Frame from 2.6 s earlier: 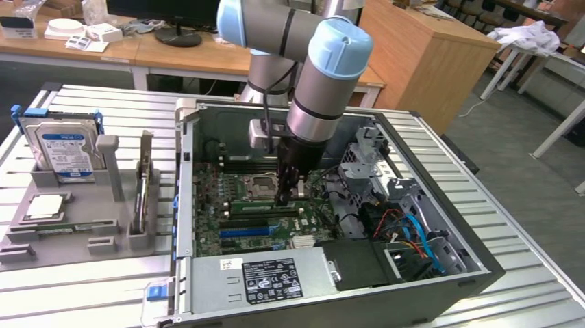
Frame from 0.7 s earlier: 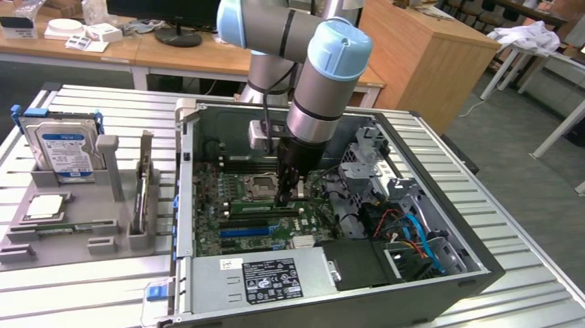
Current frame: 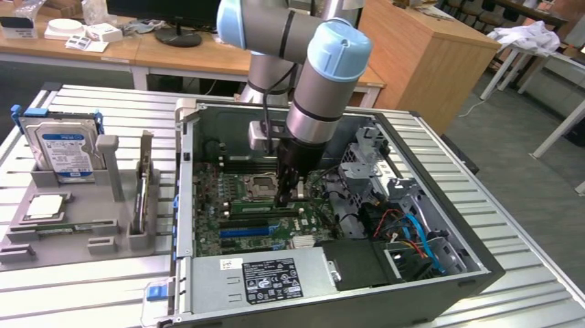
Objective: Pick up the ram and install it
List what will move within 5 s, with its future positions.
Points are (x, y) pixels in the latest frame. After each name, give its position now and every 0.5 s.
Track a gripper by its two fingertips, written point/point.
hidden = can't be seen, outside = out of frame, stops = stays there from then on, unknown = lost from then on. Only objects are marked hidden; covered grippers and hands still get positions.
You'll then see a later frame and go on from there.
gripper: (279, 205)/(279, 206) (279, 205)/(279, 206) (279, 206)/(279, 206) (279, 206)/(279, 207) (279, 206)/(279, 207) (278, 203)/(280, 210) (278, 203)/(280, 210) (279, 201)/(280, 207) (280, 196)/(282, 203) (282, 191)/(284, 197) (284, 184)/(286, 190)

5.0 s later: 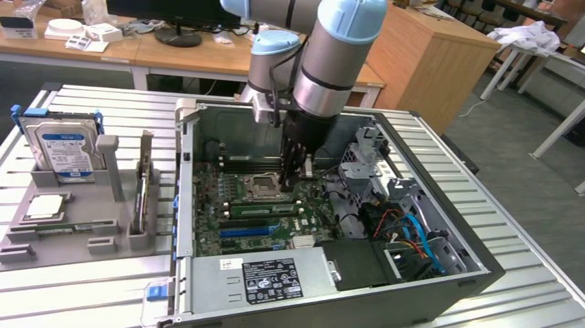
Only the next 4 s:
gripper: (284, 184)/(286, 190) (285, 179)/(287, 185) (287, 174)/(289, 180) (288, 168)/(290, 175) (290, 163)/(292, 170) (291, 159)/(293, 165) (292, 154)/(294, 161) stops

